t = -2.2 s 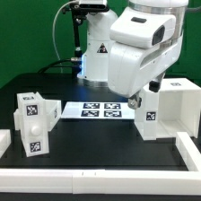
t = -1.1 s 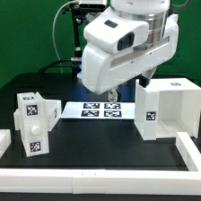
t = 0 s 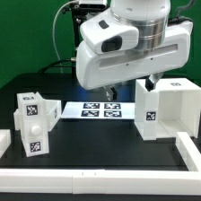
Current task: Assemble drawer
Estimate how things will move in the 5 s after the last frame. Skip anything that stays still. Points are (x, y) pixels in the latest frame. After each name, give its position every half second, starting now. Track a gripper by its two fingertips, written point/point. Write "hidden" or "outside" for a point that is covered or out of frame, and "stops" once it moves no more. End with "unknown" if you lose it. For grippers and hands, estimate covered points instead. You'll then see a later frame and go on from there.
large white drawer housing: (168, 108) (168, 108) (168, 108) (168, 108) (168, 108) (168, 108) (168, 108) (168, 108) (170, 108) (169, 107) (160, 97)
gripper: (116, 98)/(147, 89) (112, 95)/(146, 97) (116, 93)/(147, 100) (136, 98)/(158, 112) (128, 101)/(148, 114) (115, 102)/(132, 115) (136, 96)/(153, 112) (135, 98)/(151, 116) (148, 96)/(165, 114) (154, 101)/(159, 107) (156, 104)/(157, 105)

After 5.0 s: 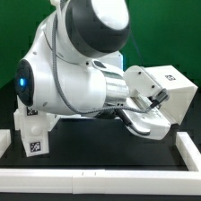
large white drawer housing: (160, 97) (147, 82) (134, 67) (122, 61) (124, 69) (126, 77) (129, 83) (133, 88) (138, 92) (133, 98) (141, 107)
gripper: (156, 104)/(157, 105) (140, 80)/(141, 81) (135, 70)/(136, 71) (144, 47)/(145, 48) (143, 54)/(144, 55) (155, 57)/(156, 58) (162, 67)/(163, 68) (167, 73)/(168, 74) (168, 78)/(169, 79) (156, 88)/(157, 89) (160, 90)/(161, 91)

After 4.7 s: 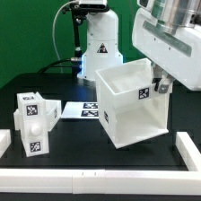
large white drawer housing: (133, 102) (146, 109) (148, 121) (149, 125) (149, 125) (149, 125) (149, 125) (149, 125) (149, 125) (149, 125) (148, 127)
gripper: (159, 88)/(160, 89) (166, 96)/(167, 97) (172, 99)/(174, 102) (171, 93)/(185, 109) (157, 79)/(189, 91) (133, 85)/(171, 91) (106, 99)/(144, 99) (107, 99)/(145, 100) (106, 96)/(143, 96) (99, 107)/(134, 106) (109, 106)/(123, 107)

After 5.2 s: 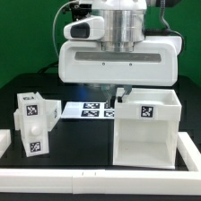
large white drawer housing: (147, 128) (151, 132) (162, 133) (168, 135) stops
gripper: (115, 106)/(118, 106) (116, 105)/(118, 105) (138, 103)/(138, 104) (150, 104)/(150, 104) (149, 102)/(151, 106) (124, 78)/(143, 83) (109, 80)/(139, 82) (45, 72)/(81, 67) (38, 74)/(75, 67) (16, 83)/(50, 73) (13, 93)/(42, 75)

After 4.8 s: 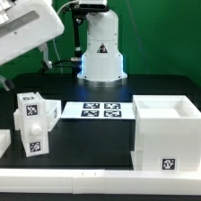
small white drawer with knob: (33, 124) (33, 124) (33, 123) (32, 123) (28, 120) (30, 118) (42, 118) (43, 118) (41, 118) (40, 117) (39, 112)
gripper: (13, 86)/(44, 71) (18, 104)/(43, 81) (25, 107)/(40, 82) (28, 111)/(42, 85) (31, 107)/(40, 91) (38, 99)/(39, 97) (61, 100)/(62, 99) (64, 103)/(65, 102) (65, 102)/(66, 101) (60, 102)/(61, 100) (62, 99)/(64, 98)

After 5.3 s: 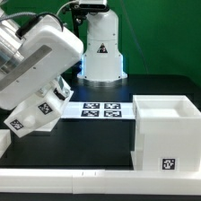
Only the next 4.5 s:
small white drawer with knob: (39, 109) (43, 103) (44, 105) (49, 111) (53, 117) (63, 125) (48, 134) (44, 145) (46, 148) (46, 148)
gripper: (62, 99)/(63, 99) (57, 107)/(58, 107) (54, 116)/(55, 117) (56, 127)/(56, 127) (58, 131)/(58, 132) (71, 138)/(71, 139) (50, 153)/(50, 153) (43, 159)/(42, 165) (47, 136)/(49, 151) (41, 130)/(58, 138)

